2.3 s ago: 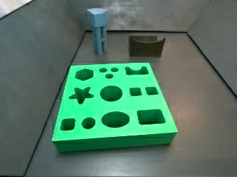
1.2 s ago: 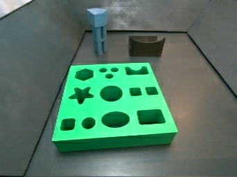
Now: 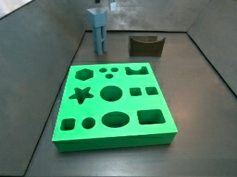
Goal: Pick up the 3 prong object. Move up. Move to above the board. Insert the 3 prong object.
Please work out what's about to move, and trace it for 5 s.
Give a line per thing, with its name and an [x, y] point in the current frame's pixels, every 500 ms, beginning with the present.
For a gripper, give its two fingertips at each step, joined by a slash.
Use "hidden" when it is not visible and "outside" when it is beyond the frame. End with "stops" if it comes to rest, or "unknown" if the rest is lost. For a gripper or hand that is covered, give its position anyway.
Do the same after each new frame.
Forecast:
blue three-prong object: [98, 30] [98, 30] [98, 30] [100, 30] [100, 29] [99, 24] [98, 15] [95, 8] [98, 4] [104, 2] [111, 2]
gripper: [113, 10]/[99, 4] [110, 15]/[97, 9] [107, 24]/[95, 17] [102, 24]/[97, 21] [102, 24]/[97, 21] [101, 21]/[96, 18] [100, 7]/[95, 5] outside outside outside outside

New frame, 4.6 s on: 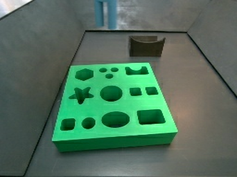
blue three-prong object: [106, 2] [113, 2] [115, 3] [113, 5] [113, 7] [117, 11] [116, 21] [115, 29] [113, 33] [112, 37] [111, 41]
gripper: outside outside outside outside outside outside [124, 5]/outside [122, 16]/[113, 11] [121, 27]/[112, 22] [119, 32]/[110, 27] [118, 33]/[109, 28]

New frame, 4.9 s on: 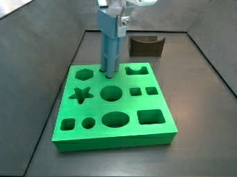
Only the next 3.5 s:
blue three-prong object: [111, 41] [111, 40] [111, 40] [110, 41] [110, 41] [109, 42] [109, 48] [111, 57]
gripper: [118, 33]/[109, 28] [118, 33]/[108, 28] [118, 33]/[108, 28] [116, 33]/[107, 28] [116, 34]/[107, 28] [112, 35]/[104, 29] [111, 46]/[103, 40] [115, 56]/[108, 50]

